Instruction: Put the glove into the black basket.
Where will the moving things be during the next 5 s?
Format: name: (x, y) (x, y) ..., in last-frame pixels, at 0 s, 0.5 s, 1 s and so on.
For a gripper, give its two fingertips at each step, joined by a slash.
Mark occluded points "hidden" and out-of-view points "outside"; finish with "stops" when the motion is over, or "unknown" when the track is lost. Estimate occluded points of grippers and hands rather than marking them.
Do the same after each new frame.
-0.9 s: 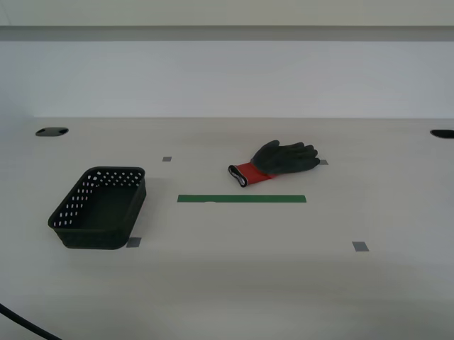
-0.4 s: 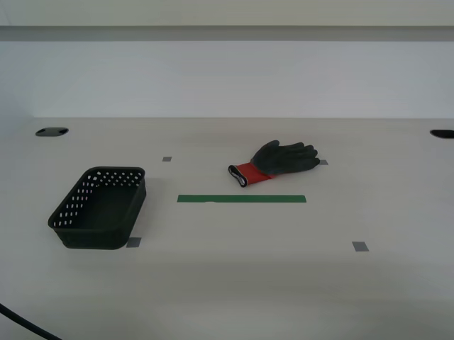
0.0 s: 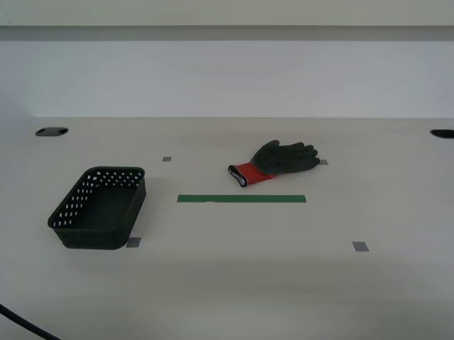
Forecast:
robot's left gripper: outside outside outside outside outside (268, 78)/(268, 78) (254, 128)/(254, 128) (251, 137)/(251, 137) (242, 153)/(248, 153) (230, 165)/(250, 164) (238, 178)/(254, 177)

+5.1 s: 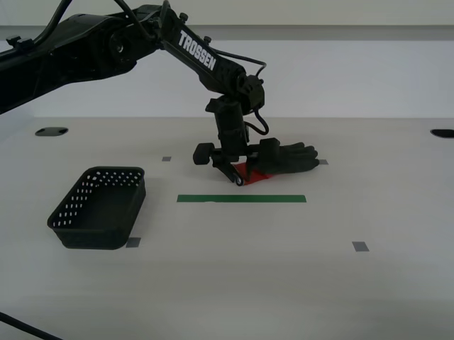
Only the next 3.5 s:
black work glove with red cuff: (277, 161) (276, 159) (264, 145) (206, 116) (122, 96) (89, 158) (65, 198) (62, 203)
robot's left gripper: (235, 181)/(249, 180) (241, 169)/(241, 169) (238, 129)/(239, 129) (207, 63)/(207, 63) (64, 39)/(64, 39) (63, 101)/(64, 101) (55, 97)/(69, 98) (65, 94)/(66, 94)

